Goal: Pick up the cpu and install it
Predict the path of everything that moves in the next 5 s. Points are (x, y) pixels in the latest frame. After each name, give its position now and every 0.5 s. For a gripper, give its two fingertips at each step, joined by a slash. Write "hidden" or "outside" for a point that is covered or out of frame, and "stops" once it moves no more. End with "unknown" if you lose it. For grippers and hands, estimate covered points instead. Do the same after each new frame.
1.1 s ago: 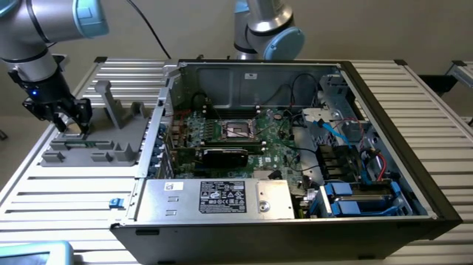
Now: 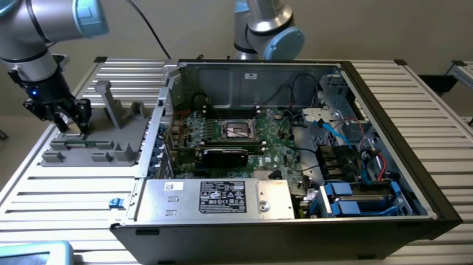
square silver CPU chip: (72, 130) (69, 124) (65, 118) (61, 112) (57, 105) (52, 97) (47, 89) (44, 81) (44, 71) (46, 63) (50, 56)
gripper: (84, 131)/(66, 130) (81, 126)/(63, 126) (77, 120)/(58, 119) (73, 113)/(53, 112) (68, 106)/(48, 105) (64, 98)/(43, 97) (60, 90)/(39, 89) (58, 82)/(36, 80) (57, 72)/(35, 71) (58, 63)/(35, 61) (59, 52)/(35, 51)

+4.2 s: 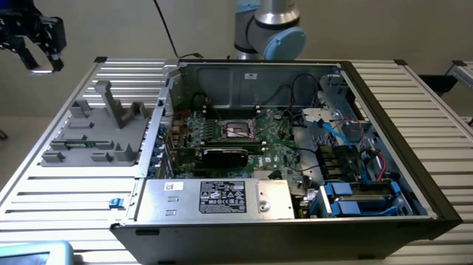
square silver CPU chip: (44, 68) (47, 60) (51, 53) (55, 46) (61, 40) (71, 38) (82, 36) (92, 34) (104, 33) (116, 33) (129, 33)
gripper: (58, 69)/(35, 67) (59, 59)/(35, 57) (60, 48)/(36, 47) (67, 44)/(42, 42) (76, 42)/(52, 40) (86, 40)/(61, 38) (96, 38)/(72, 36) (107, 36)/(82, 34) (119, 35)/(95, 34) (131, 35)/(107, 34) (143, 35)/(119, 34)

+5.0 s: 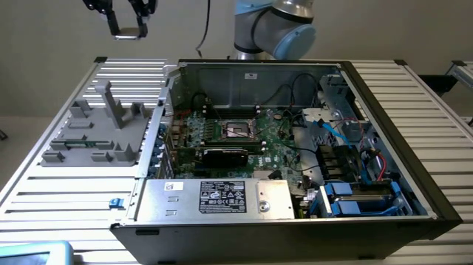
square silver CPU chip: (129, 33) (141, 33) (153, 33) (166, 33) (178, 33) (191, 33) (203, 34) (216, 34) (224, 35) (232, 35) (235, 38)
gripper: (143, 35)/(119, 34) (155, 35)/(131, 34) (167, 35)/(143, 34) (180, 35)/(156, 34) (192, 35)/(168, 34) (204, 36)/(180, 34) (216, 36)/(193, 34) (229, 36)/(205, 34) (239, 36)/(216, 34) (245, 37)/(222, 36) (247, 40)/(224, 38)

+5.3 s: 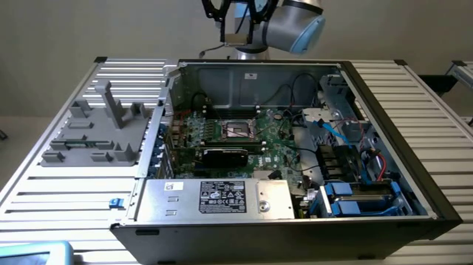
square silver CPU chip: (236, 40) (237, 43) (238, 46) (239, 48) (240, 50) (241, 52) stops
gripper: (248, 42)/(225, 40) (249, 44)/(227, 43) (250, 48)/(227, 46) (250, 50)/(228, 49) (251, 51)/(230, 50) (252, 53)/(230, 52) (252, 56)/(231, 55) stops

